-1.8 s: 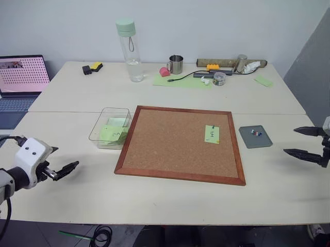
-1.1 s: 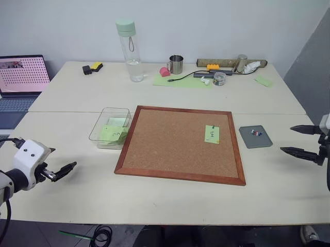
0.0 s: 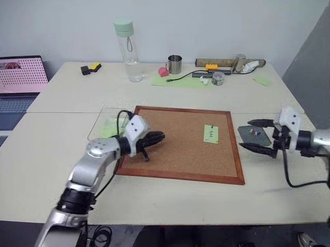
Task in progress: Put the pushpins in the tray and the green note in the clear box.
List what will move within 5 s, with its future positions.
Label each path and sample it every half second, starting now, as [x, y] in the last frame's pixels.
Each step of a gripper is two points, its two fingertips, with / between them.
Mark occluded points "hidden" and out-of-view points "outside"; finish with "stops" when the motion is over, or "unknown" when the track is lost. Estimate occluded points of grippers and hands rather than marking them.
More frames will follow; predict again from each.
green pushpin: [212, 126] [213, 126] [213, 127] [215, 124] [217, 121] [228, 117] [247, 132] hidden hidden hidden hidden
left gripper: [165, 136]/[163, 133] [172, 138]/[170, 136] [179, 140]/[177, 139] stops
right gripper: [239, 144]/[247, 122] [224, 136]/[232, 121] [210, 129]/[217, 120] [213, 125]/[216, 120] [216, 122]/[218, 118] [228, 117]/[228, 116] [245, 131]/[248, 126] [240, 138]/[245, 131] [222, 140]/[227, 133] [215, 140]/[218, 135] [215, 136]/[215, 134]

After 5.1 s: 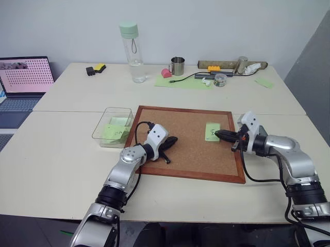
green paper note: [212, 132] [212, 133] [212, 133] [212, 133] [212, 133] [212, 133] [213, 126] [210, 119] [206, 118] [204, 121] [198, 123]
yellow pushpin: [215, 134] [251, 132] [251, 137] [250, 137] [250, 137] [250, 137] hidden hidden hidden hidden hidden
left gripper: [178, 139]/[176, 137] [178, 139]/[176, 137] [178, 139]/[177, 137] [178, 139]/[176, 137] [178, 139]/[176, 137] [177, 139]/[176, 137] [178, 138]/[175, 136] [189, 132]/[181, 130] [202, 125]/[191, 124] [204, 121]/[199, 120] [198, 121]/[196, 120]
right gripper: [214, 134]/[215, 132] [251, 132]/[251, 131] [252, 139]/[256, 133] [235, 139]/[238, 135] [219, 139]/[220, 136] [205, 139]/[206, 137] [207, 135]/[208, 133] [206, 132]/[206, 130] [203, 133]/[203, 131] [201, 135]/[201, 133] [202, 133]/[202, 130]

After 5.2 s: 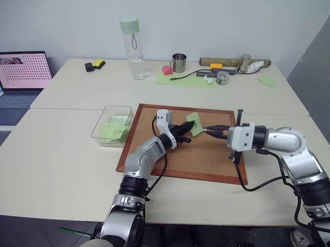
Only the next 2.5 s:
green paper note: [194, 124] [192, 116] [168, 109] [132, 106] [108, 117] [114, 127]
white pushpin: [205, 130] [246, 129] [258, 135] [259, 138] [260, 138] hidden
left gripper: [195, 122]/[193, 121] [192, 114]/[190, 113] [169, 107]/[167, 106] [135, 103]/[132, 102] [113, 108]/[105, 105] [110, 112]/[92, 105]
right gripper: [203, 131]/[203, 129] [244, 133]/[246, 128] [240, 131]/[244, 118] [219, 123]/[225, 100] [214, 130]/[219, 106] [222, 134]/[226, 112]

